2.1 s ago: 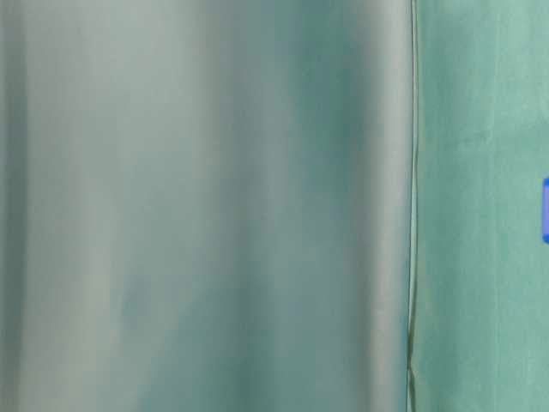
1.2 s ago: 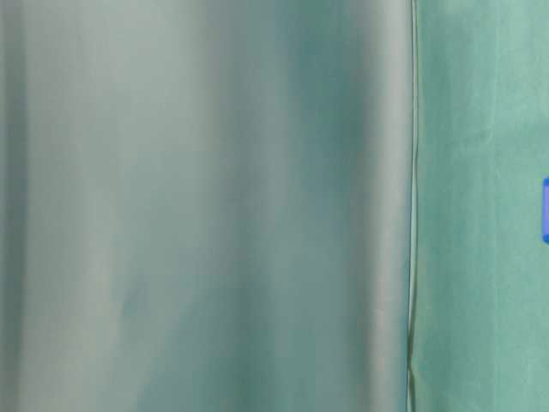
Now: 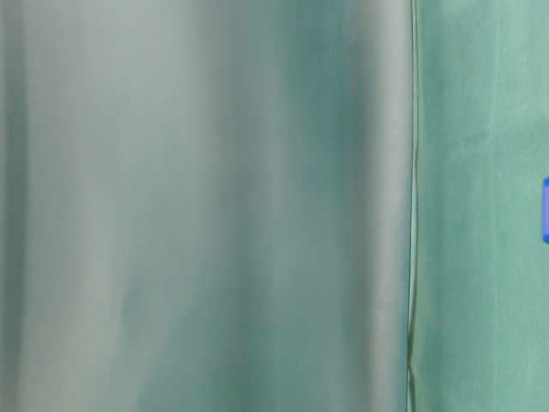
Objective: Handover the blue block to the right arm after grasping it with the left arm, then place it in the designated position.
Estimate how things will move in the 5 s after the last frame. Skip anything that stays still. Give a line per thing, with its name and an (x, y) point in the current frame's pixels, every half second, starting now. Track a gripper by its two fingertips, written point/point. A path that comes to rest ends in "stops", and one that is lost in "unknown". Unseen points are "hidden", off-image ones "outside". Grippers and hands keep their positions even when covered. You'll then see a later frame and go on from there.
left gripper: outside (75, 300)/(107, 283) (75, 241)/(109, 234) (143, 233)/(166, 231) (189, 221)/(203, 223) (197, 218)/(208, 221) (196, 218)/(207, 221) (196, 218)/(207, 221) (253, 215)/(248, 215) (403, 215)/(389, 216) (540, 216)/(527, 215)

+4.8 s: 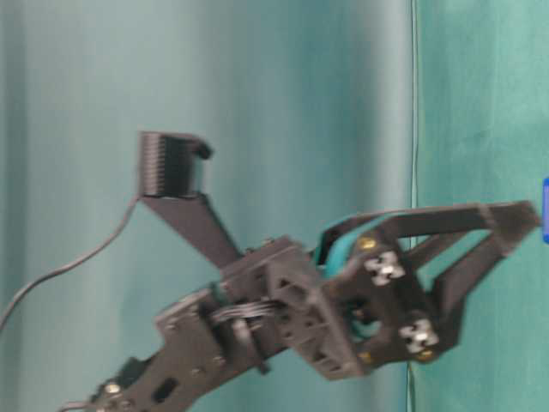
blue block: (546, 210) (546, 210) (546, 210) (539, 208) (472, 213) (258, 199) (131, 198) (134, 197) (132, 197) (132, 197) (122, 202)
left gripper: (535, 214)/(515, 216) (547, 219)/(547, 213) (547, 223)/(547, 214) (547, 222)/(547, 213) (507, 216)/(504, 216) (293, 192)/(292, 201) (160, 184)/(170, 199) (163, 183)/(172, 198) (162, 184)/(172, 199) (161, 184)/(171, 199) (148, 188)/(161, 202)

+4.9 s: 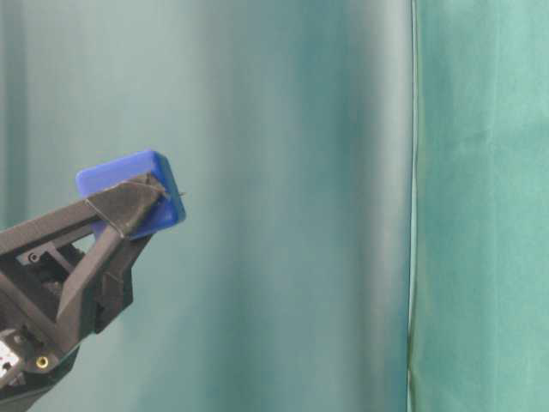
blue block: (130, 196) (82, 233) (44, 262) (43, 261) (43, 261) stops
left gripper: (160, 183)/(170, 197) (91, 216)/(117, 222) (37, 243)/(75, 241) (35, 242)/(74, 240) (35, 242)/(74, 241) (34, 241)/(75, 241) (35, 242)/(75, 241) (35, 242)/(76, 241) stops
right gripper: outside outside outside outside outside outside outside outside outside (65, 172)/(0, 157) (74, 247)/(0, 227)

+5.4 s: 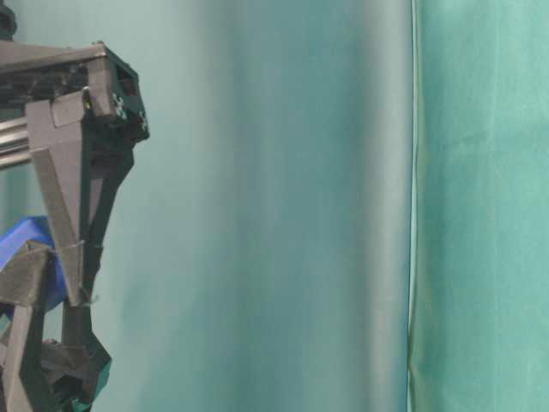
blue block: (41, 266) (41, 267) (42, 267) (39, 263) (32, 254) (33, 208) (36, 152) (32, 133) (25, 124) (21, 118) (24, 118)
left gripper: (39, 245)/(77, 245) (37, 245)/(75, 245) (38, 245)/(76, 245) (30, 251)/(72, 248) (9, 265)/(61, 254) (10, 289)/(64, 272) (17, 315)/(71, 292) (20, 321)/(72, 297) stops
right gripper: (80, 304)/(0, 279) (84, 303)/(21, 279) (85, 303)/(23, 279) (84, 299)/(22, 275) (80, 288)/(18, 266) (72, 241)/(12, 234) (64, 182)/(6, 194) (42, 163)/(8, 181) (16, 155)/(12, 176) (0, 150)/(16, 173) (0, 150)/(19, 173)

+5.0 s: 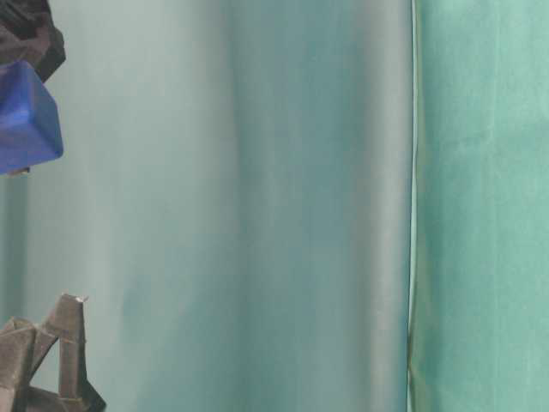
blue block: (24, 118) (24, 118) (63, 96) (102, 75) (149, 71) (228, 100) (379, 164) (530, 229) (544, 241) (544, 245) (545, 219)
right gripper: (0, 150)/(19, 173) (0, 150)/(19, 172) (44, 135)/(66, 151) (87, 120)/(113, 130) (144, 120)/(167, 124) (236, 150)/(247, 149) (391, 201)/(395, 211) (546, 253)/(544, 272) (547, 254)/(547, 274) (547, 256)/(547, 278) (547, 253)/(547, 278)

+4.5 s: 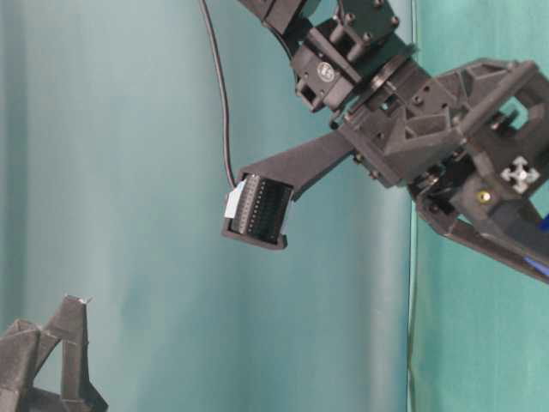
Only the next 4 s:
blue block: (544, 245) (545, 219) (547, 193) (547, 188) stops
right gripper: (547, 256)/(547, 278) (547, 253)/(547, 278) (547, 251)/(547, 279) (450, 237)/(448, 251) (327, 220)/(324, 217) (216, 181)/(223, 178) (108, 135)/(129, 139) (65, 118)/(91, 129) (41, 109)/(72, 127)

